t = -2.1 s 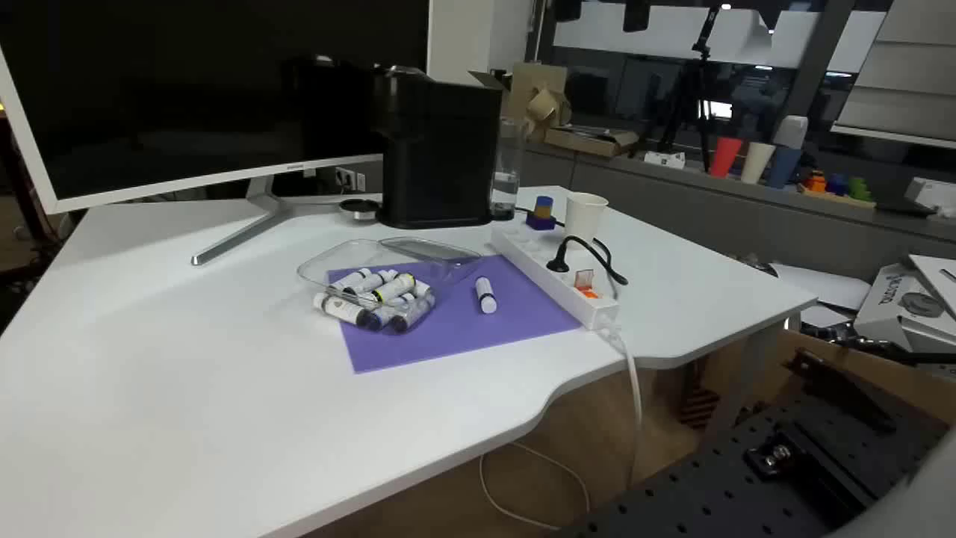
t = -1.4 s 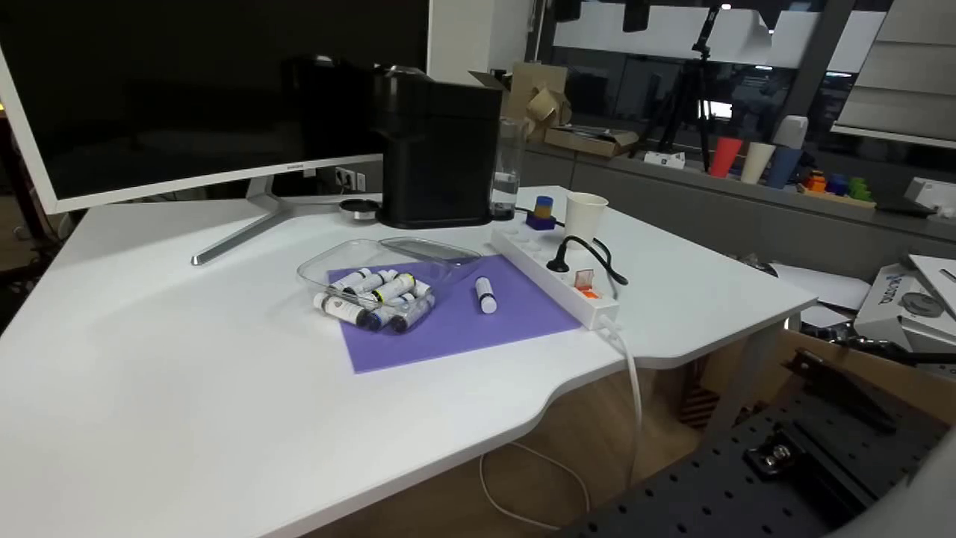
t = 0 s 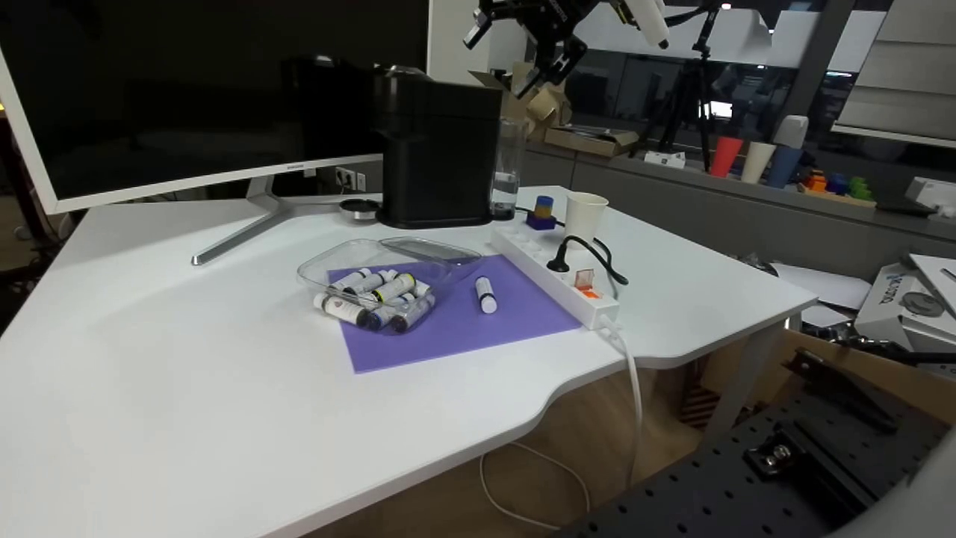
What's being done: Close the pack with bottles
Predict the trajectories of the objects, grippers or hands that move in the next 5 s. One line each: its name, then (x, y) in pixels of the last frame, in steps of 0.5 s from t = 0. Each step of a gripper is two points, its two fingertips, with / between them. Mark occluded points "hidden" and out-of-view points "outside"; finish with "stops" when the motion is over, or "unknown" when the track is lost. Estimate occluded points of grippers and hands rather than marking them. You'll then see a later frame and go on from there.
gripper: (515, 94)/(471, 49) (511, 104)/(465, 63) (501, 177)/(458, 137) (498, 220)/(459, 180) (492, 238)/(454, 198) (499, 260)/(460, 226) (491, 267)/(452, 237) (480, 266)/(444, 233) (467, 262)/(435, 226) (457, 257)/(425, 224) (451, 241)/(417, 215)

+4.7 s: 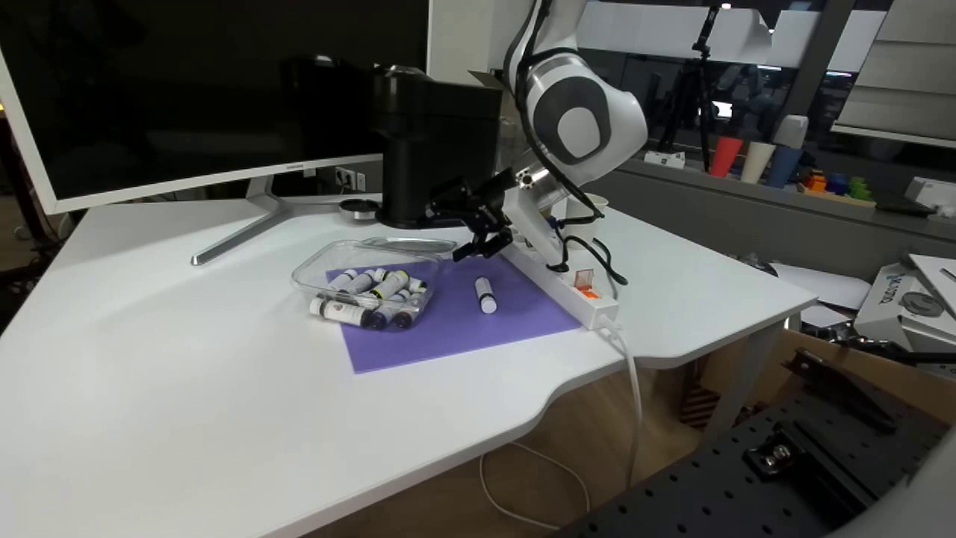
white power strip: (553, 276) (553, 276) (553, 276) (553, 276) (553, 276) (551, 275) (547, 272) (543, 269) (540, 266) stops
gripper: (453, 255)/(420, 226) (453, 222)/(420, 191) (470, 232)/(440, 191) (476, 242)/(445, 200) (487, 256)/(456, 217) (481, 258)/(450, 221) (468, 260)/(437, 224) (454, 256)/(424, 220) (439, 248)/(410, 212) (427, 241)/(399, 213) (416, 234)/(388, 211)

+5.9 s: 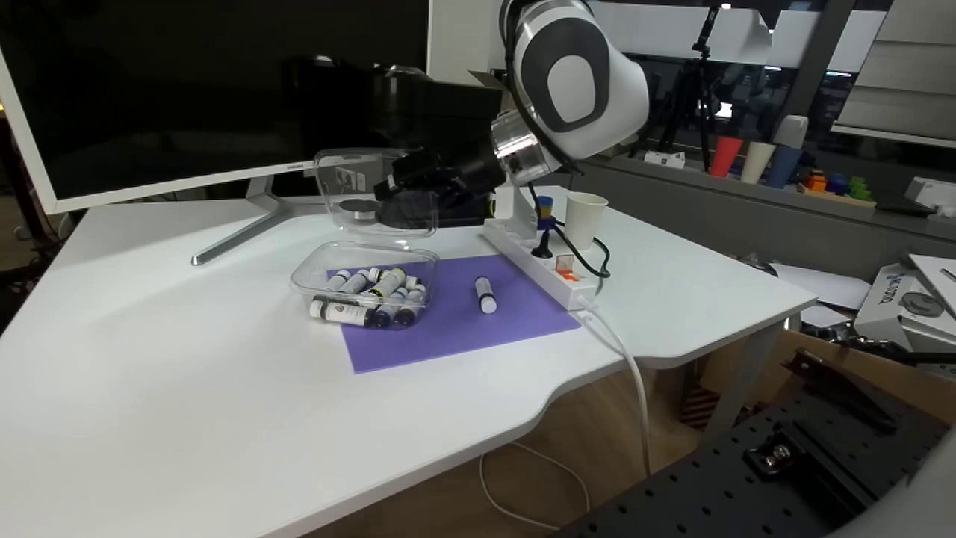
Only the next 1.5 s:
clear plastic pack with bottles: (369, 248) (367, 269) (366, 284) (366, 284)
gripper: (411, 210)/(379, 194) (407, 214)/(367, 195) (412, 200)/(359, 176) (460, 229)/(399, 212)

